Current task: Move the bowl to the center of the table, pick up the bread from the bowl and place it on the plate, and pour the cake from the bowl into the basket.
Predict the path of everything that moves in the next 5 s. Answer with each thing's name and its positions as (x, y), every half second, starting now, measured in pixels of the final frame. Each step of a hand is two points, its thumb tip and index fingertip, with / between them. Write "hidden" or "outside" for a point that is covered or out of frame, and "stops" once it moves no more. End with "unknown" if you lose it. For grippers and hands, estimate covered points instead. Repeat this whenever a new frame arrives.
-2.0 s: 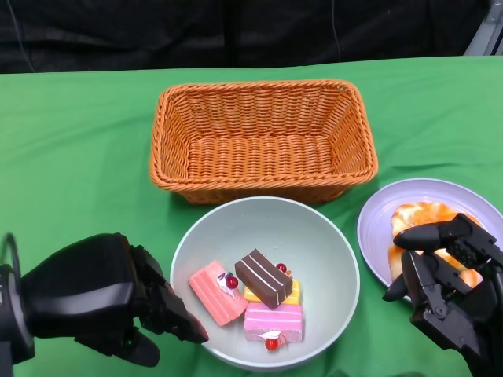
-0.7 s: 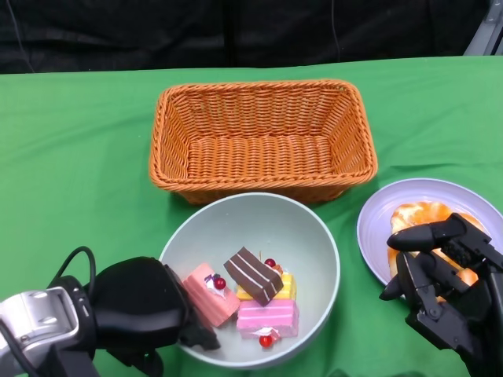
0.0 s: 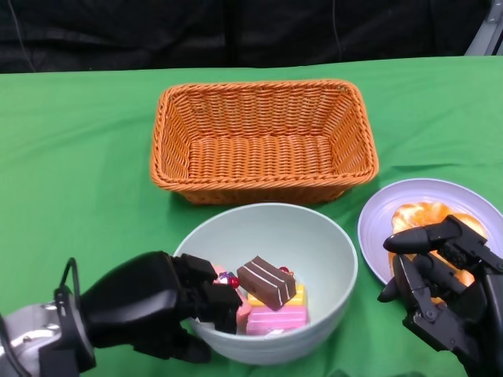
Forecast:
pale green bowl: (265, 284) (256, 281) (273, 253) (301, 176) (305, 160) (320, 149) (338, 126) (346, 92) (327, 71) (315, 72) (321, 75)
brown chocolate cake slice: (266, 282) (262, 272) (281, 236) (303, 160) (306, 146) (316, 136) (322, 130) hidden hidden hidden hidden
salmon striped cake slice: (223, 297) (211, 295) (228, 258) (250, 186) (251, 174) hidden hidden hidden hidden hidden hidden
left black robot hand: (208, 356)/(230, 335) (195, 340)/(208, 303) (213, 300)/(219, 258) (241, 231)/(249, 186) (247, 218)/(253, 170) (267, 202)/(270, 151) (296, 176)/(295, 121) (322, 133)/(311, 80) (322, 88)/(297, 43) (314, 68)/(281, 43) (309, 49)/(275, 49)
right black robot hand: (398, 257)/(385, 245) (398, 258)/(385, 246) (396, 260)/(384, 247) (388, 263)/(376, 251) (387, 265)/(374, 252) (385, 266)/(372, 254) (383, 268)/(370, 256) (382, 270)/(369, 260) (381, 272)/(369, 262) (381, 274)/(369, 264) (380, 276)/(368, 267)

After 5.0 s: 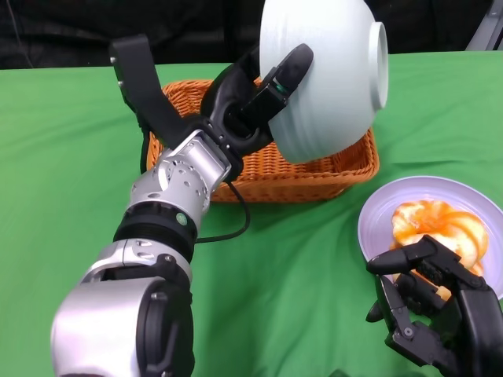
pale green bowl: (321, 75) (319, 75) (308, 82) (310, 77) (309, 67) (310, 43) (304, 88) (260, 148) (227, 197) (224, 274) (222, 298)
left black robot hand: (309, 49)/(275, 49) (297, 45)/(266, 57) (271, 46)/(251, 71) (272, 41)/(252, 63) (280, 41)/(255, 47) (287, 86)/(266, 27) (259, 167)/(259, 124) (209, 234)/(216, 208) (173, 291)/(181, 274) (161, 355)/(169, 341) (161, 375)/(168, 366)
right black robot hand: (380, 276)/(368, 267) (378, 278)/(366, 269) (378, 278)/(366, 269) (378, 278)/(366, 269) (378, 278)/(366, 269) (378, 278)/(366, 269) (380, 276)/(367, 267) (384, 274)/(372, 264) (389, 271)/(378, 261) (392, 270)/(382, 261) (392, 270)/(382, 261)

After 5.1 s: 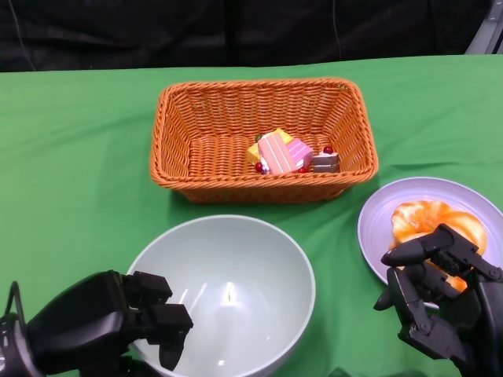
pale green bowl: (221, 299) (222, 292) (224, 276) (221, 276) (224, 273) stops
left black robot hand: (161, 375)/(168, 368) (161, 361)/(178, 354) (173, 343)/(196, 330) (174, 365)/(226, 278) (182, 287)/(212, 248) (171, 245)/(186, 242) (163, 258)/(179, 259) (141, 305)/(155, 304) (121, 326)/(132, 328) (114, 321)/(124, 325) (113, 320)/(124, 324)
right black robot hand: (392, 270)/(382, 261) (391, 270)/(381, 261) (389, 271)/(380, 262) (388, 272)/(378, 262) (387, 272)/(377, 263) (376, 281)/(366, 271) (364, 296)/(353, 287) (380, 334)/(370, 325) (396, 338)/(385, 329) (394, 343)/(381, 335) (392, 344)/(380, 336)

